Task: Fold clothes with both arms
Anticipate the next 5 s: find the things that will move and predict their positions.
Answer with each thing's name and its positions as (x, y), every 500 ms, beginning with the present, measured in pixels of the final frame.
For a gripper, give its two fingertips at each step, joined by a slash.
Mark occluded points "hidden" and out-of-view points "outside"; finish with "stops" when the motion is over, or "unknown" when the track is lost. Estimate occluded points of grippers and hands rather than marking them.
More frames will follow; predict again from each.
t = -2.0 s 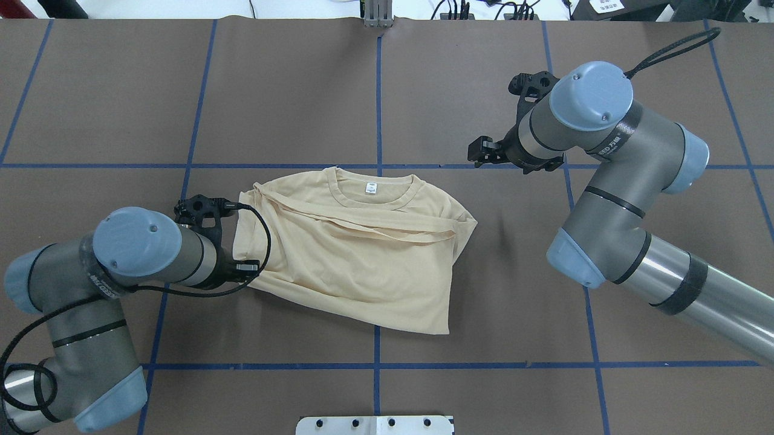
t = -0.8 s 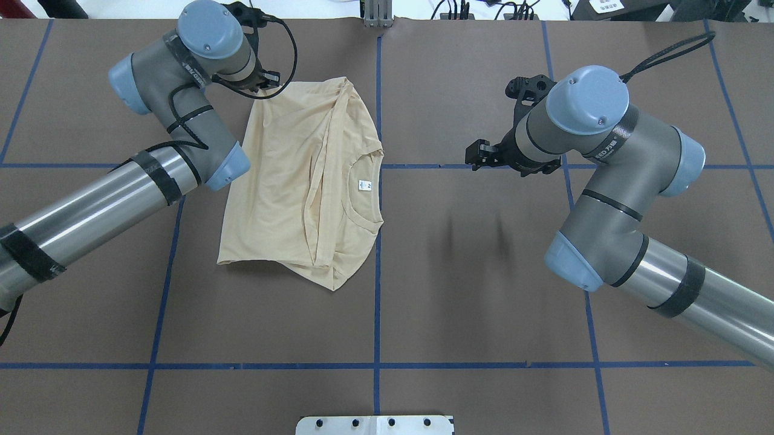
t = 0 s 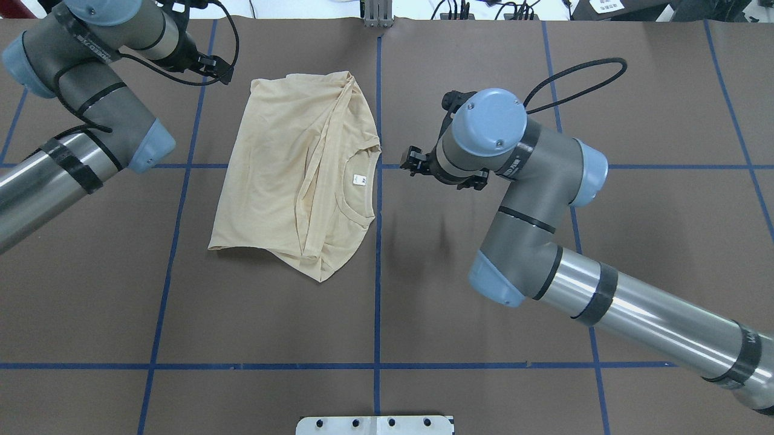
cream T-shirt: (299, 175) (299, 175) (299, 175) (305, 180) (313, 185) (320, 190) (356, 215) (368, 223) stops
robot's right gripper: (415, 173)/(458, 185) (363, 197)/(402, 212) (351, 211)/(375, 220) (357, 218)/(370, 222) (370, 223)/(371, 223) (411, 237)/(412, 237) (452, 260)/(452, 261) (450, 268)/(464, 271) (392, 254)/(437, 262) (365, 246)/(396, 250) (382, 250)/(383, 250)

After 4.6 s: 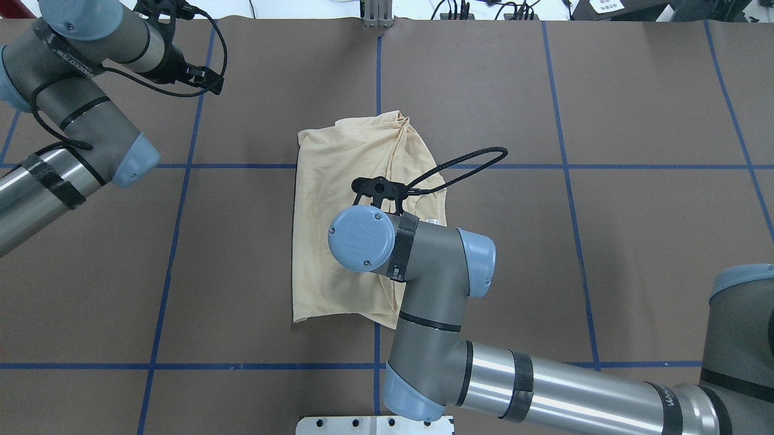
robot's left gripper: (177, 79)/(218, 90) (178, 79)/(218, 90) (178, 79)/(219, 90) (176, 81)/(217, 92) (179, 83)/(220, 94) (207, 150)/(248, 154) (262, 252)/(304, 246) (287, 301)/(327, 291) (301, 312)/(332, 304) (305, 312)/(332, 306) (307, 317)/(333, 311)
robot's right gripper: (369, 246)/(389, 249) (384, 250)/(385, 250) (430, 245)/(430, 245) (460, 249)/(464, 248) (436, 241)/(469, 240) (421, 235)/(469, 235) (424, 234)/(472, 234) stops

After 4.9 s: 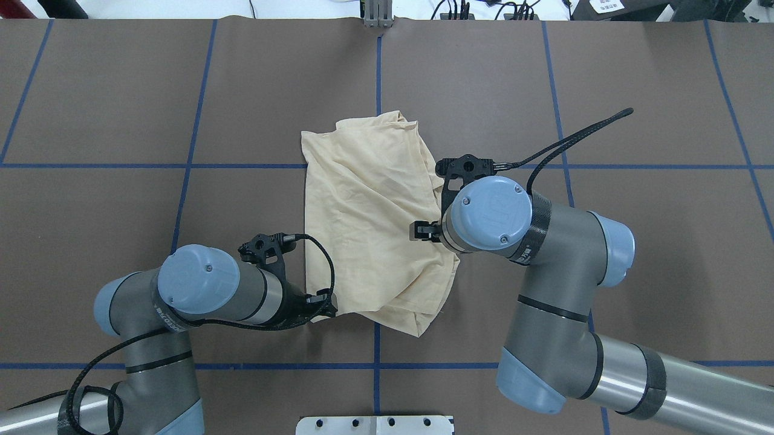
cream T-shirt: (376, 224) (376, 224) (376, 224) (376, 224) (376, 224) (376, 224) (376, 224) (376, 224) (377, 226) (381, 241) (391, 287)
robot's left gripper: (306, 317)/(333, 311) (310, 318)/(331, 313) (318, 314)/(321, 313) (315, 311)/(316, 311) (314, 312)/(315, 311) (314, 313)/(315, 312) (314, 313)/(315, 313) (315, 313)/(316, 312) (317, 313)/(318, 312) (320, 319)/(321, 319) (313, 363)/(314, 363)
robot's right gripper: (427, 236)/(475, 236) (428, 236)/(475, 236) (428, 236)/(476, 237) (425, 250)/(472, 254) (417, 257)/(460, 265) (421, 261)/(459, 268) (434, 262)/(444, 264) (443, 263)/(443, 263) (444, 263)/(444, 263) (450, 284)/(450, 284) (466, 325)/(466, 325)

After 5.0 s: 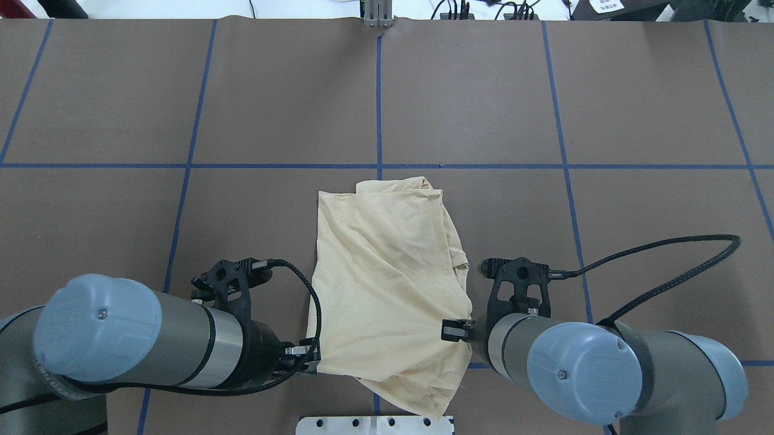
cream T-shirt: (392, 290) (391, 281) (389, 271) (385, 246) (385, 236) (385, 231) stops
robot's left gripper: (313, 365)/(314, 364) (322, 339)/(323, 338) (320, 273)/(321, 272) (319, 222)/(320, 222) (314, 190)/(315, 190) (315, 173)/(316, 173) (272, 169)/(308, 167) (259, 168)/(303, 167) stops
robot's right gripper: (466, 326)/(466, 326) (453, 307)/(454, 307) (446, 266)/(447, 266) (440, 234)/(440, 234) (446, 207)/(446, 207) (433, 187)/(447, 189) (406, 175)/(448, 183) (398, 200)/(437, 207) (404, 212)/(430, 217) (428, 194)/(429, 194) (438, 173)/(445, 174)

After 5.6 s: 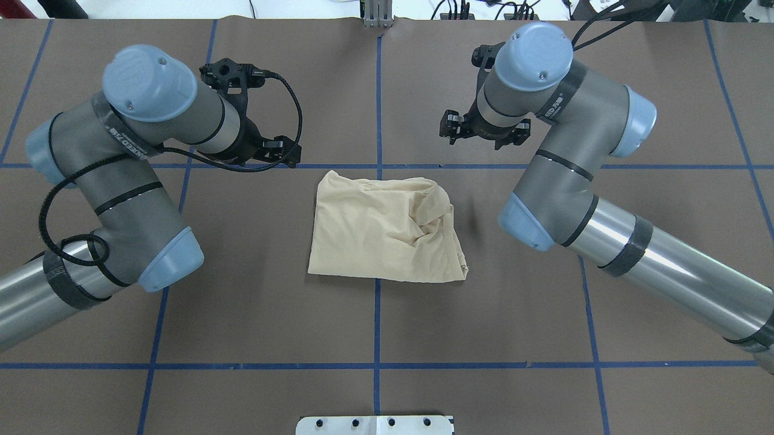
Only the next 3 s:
robot's left gripper: (246, 160)/(292, 162) (148, 132)/(198, 148) outside/(42, 127) outside outside outside outside
robot's right gripper: (457, 141)/(494, 145) (555, 135)/(606, 130) (715, 164)/(765, 149) outside outside outside outside

